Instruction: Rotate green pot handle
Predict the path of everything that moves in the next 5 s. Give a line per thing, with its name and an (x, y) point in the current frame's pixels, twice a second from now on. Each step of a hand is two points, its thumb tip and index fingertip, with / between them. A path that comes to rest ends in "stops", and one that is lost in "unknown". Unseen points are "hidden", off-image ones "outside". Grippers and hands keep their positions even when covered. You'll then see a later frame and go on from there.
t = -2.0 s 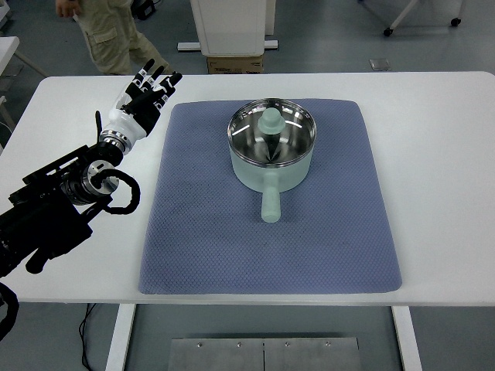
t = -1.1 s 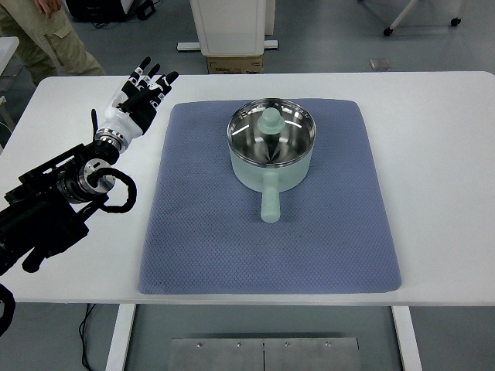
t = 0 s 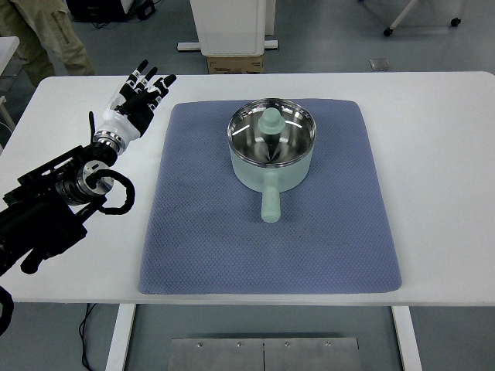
black and white robot hand: (174, 77)/(165, 78) (148, 58)/(134, 55) (160, 48)/(147, 35) (199, 47)/(187, 7) (238, 63)/(237, 7) (278, 140)/(330, 55) (275, 208)/(356, 155) (248, 236)/(331, 208) (229, 248)/(311, 232) (214, 252)/(294, 240) (186, 238)/(264, 235)

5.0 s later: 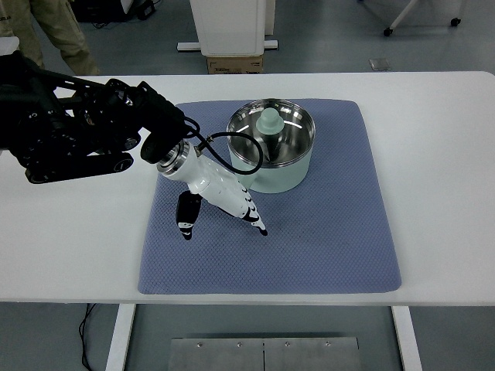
green pot with lid: (268, 149) (264, 148) (261, 146) (258, 145) stops
black and white robot hand: (188, 239)/(266, 235) (153, 225)/(229, 232) (141, 204)/(214, 207) (130, 199)/(202, 201) (125, 186)/(196, 185) (148, 203)/(222, 201) (206, 216)/(285, 204) (260, 160)/(324, 105) (260, 97)/(272, 40) (213, 59)/(199, 18) (169, 54)/(148, 38)

